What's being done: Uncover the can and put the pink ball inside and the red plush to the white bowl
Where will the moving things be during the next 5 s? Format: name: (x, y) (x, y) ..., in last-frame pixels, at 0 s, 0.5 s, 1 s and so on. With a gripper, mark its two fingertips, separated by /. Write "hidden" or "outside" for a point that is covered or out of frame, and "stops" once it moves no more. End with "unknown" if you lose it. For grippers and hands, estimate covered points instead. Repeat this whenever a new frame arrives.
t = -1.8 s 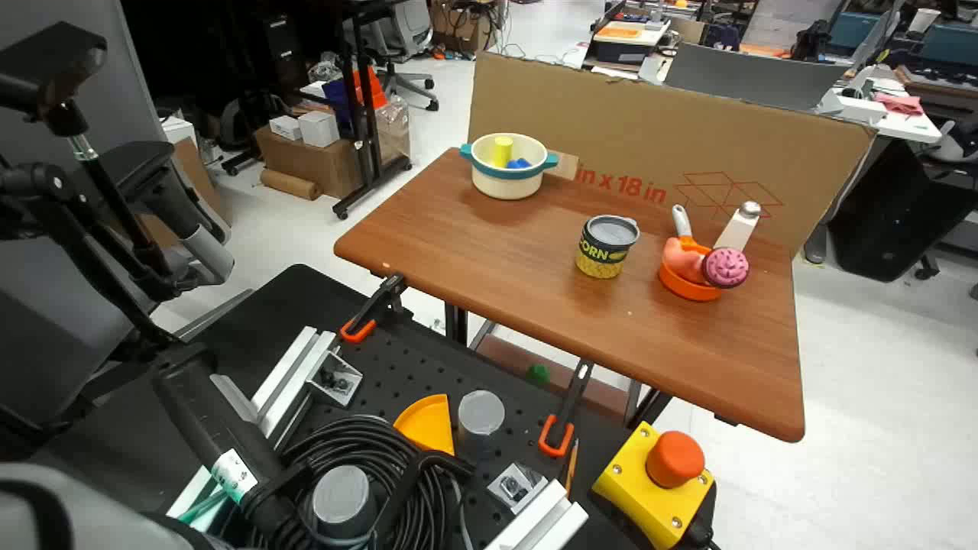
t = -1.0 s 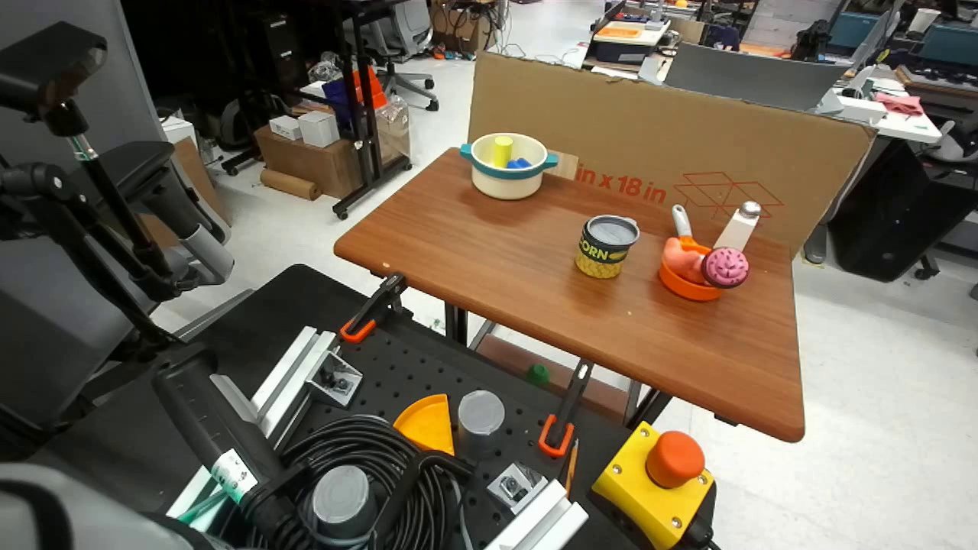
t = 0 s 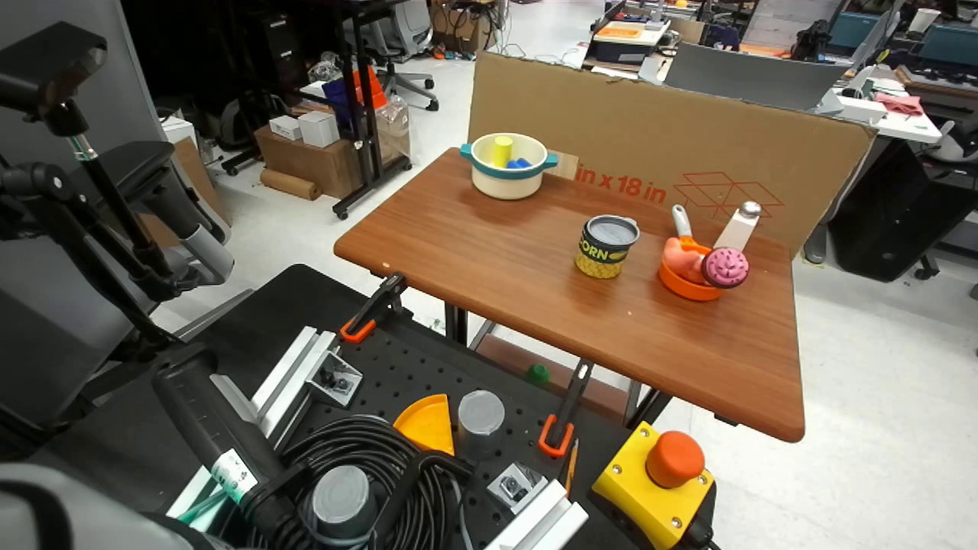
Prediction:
gripper: outside outside (752, 1)/(640, 2) (792, 34)/(682, 30) (806, 64)/(703, 57) (844, 77)/(738, 67) (862, 82)/(754, 69) (796, 108)/(698, 100) (755, 129)/(663, 125) (748, 119)/(655, 117) (720, 144)/(629, 141)

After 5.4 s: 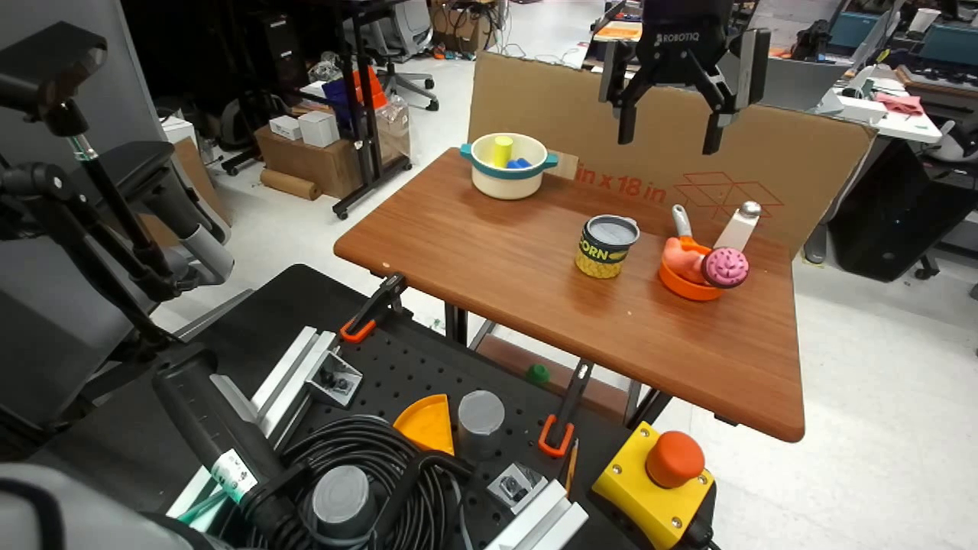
gripper: (705, 154)/(628, 144) (673, 178)/(610, 158) (662, 193)/(604, 169) (668, 210)/(614, 184) (685, 222)/(635, 195) (671, 217)/(625, 189) (654, 194)/(610, 167) (656, 210)/(610, 183) (696, 232)/(644, 208) (678, 217)/(636, 193) (670, 207)/(636, 184)

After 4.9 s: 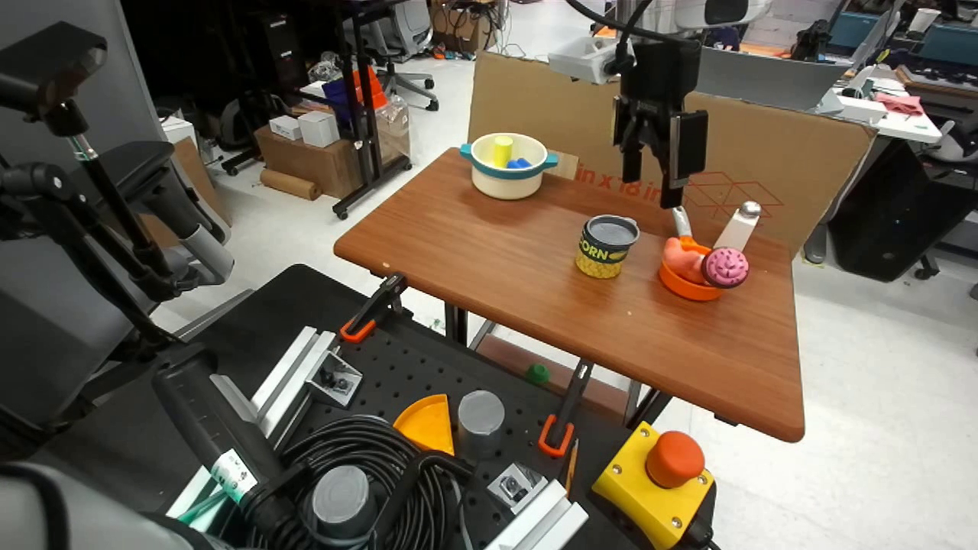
gripper: (668, 206)/(633, 183) (662, 214)/(630, 190) (610, 203)/(583, 177) (613, 201)/(583, 175) (615, 208)/(587, 182) (616, 212)/(588, 186) (621, 226)/(593, 200) (637, 234)/(606, 208) (635, 241)/(602, 216) (634, 244)/(601, 219) (622, 246)/(606, 233)

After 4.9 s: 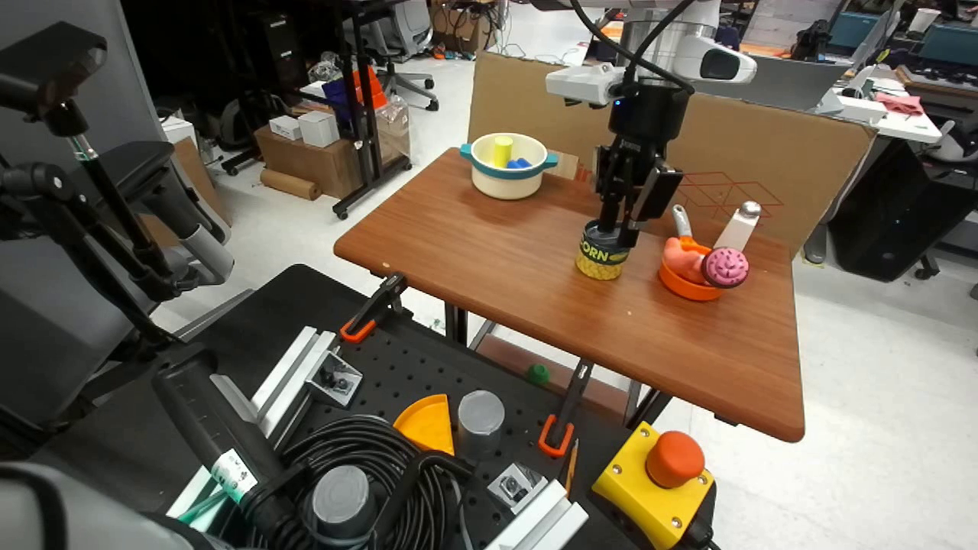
gray can lid: (610, 234) (607, 226) (605, 217) (603, 208) (593, 195) (580, 180) (567, 166) (541, 155) (515, 145) (513, 136) (515, 132)
gripper: (624, 246)/(605, 232) (618, 235)/(616, 234) (618, 234)/(616, 232) (617, 223)/(615, 222) (620, 177)/(618, 176) (601, 165)/(599, 163) (585, 169)/(583, 168) (563, 162)/(561, 161) (528, 146)/(526, 145) (521, 128)/(519, 127) (529, 137)/(527, 136)

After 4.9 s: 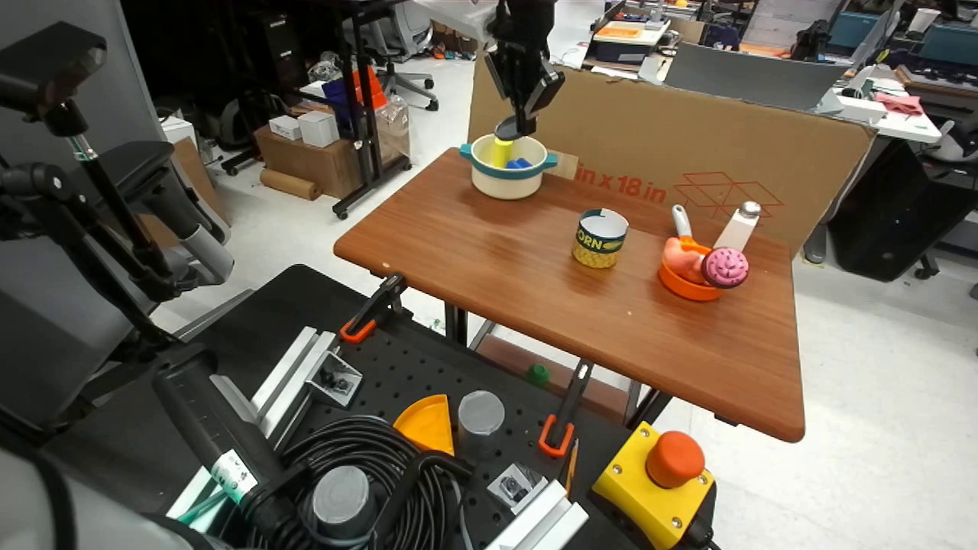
gray can lid: (512, 128) (531, 157) (535, 154) (518, 149) (513, 159) hidden hidden hidden hidden hidden hidden
gripper: (528, 132)/(526, 131) (545, 164)/(543, 163) (548, 160)/(546, 159) (530, 149)/(528, 148) (530, 152)/(520, 147) (539, 157)/(508, 140) (580, 148)/(540, 128) (621, 126)/(576, 109) (668, 114)/(617, 97) (739, 97)/(685, 79) (763, 103)/(712, 88)

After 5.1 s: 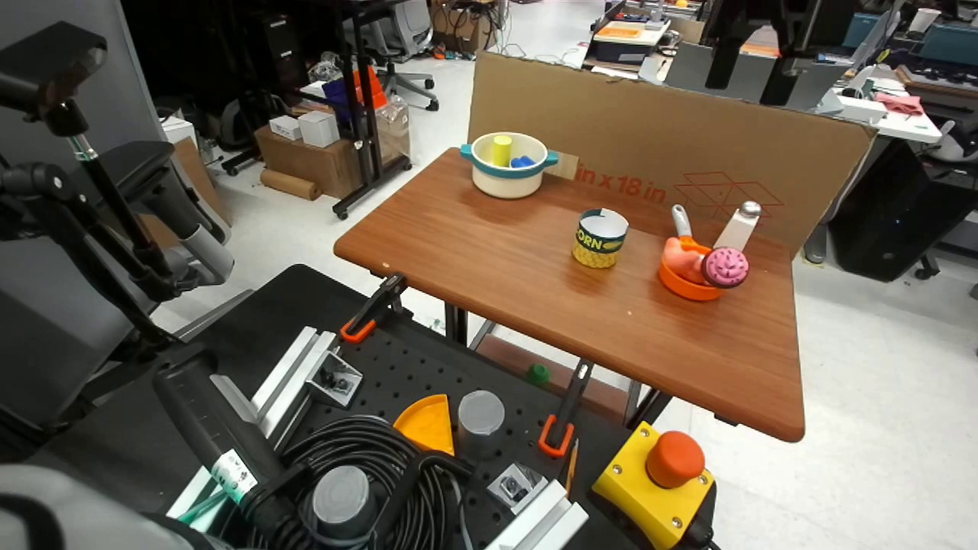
gripper: (768, 105)/(716, 90) (784, 113)/(732, 100) (769, 146)/(715, 130) (772, 172)/(728, 154) (762, 197)/(705, 179) (726, 212)/(671, 191) (729, 205)/(675, 183) (761, 182)/(708, 154) (800, 181)/(748, 147) (830, 186)/(777, 148) (815, 204)/(763, 166)

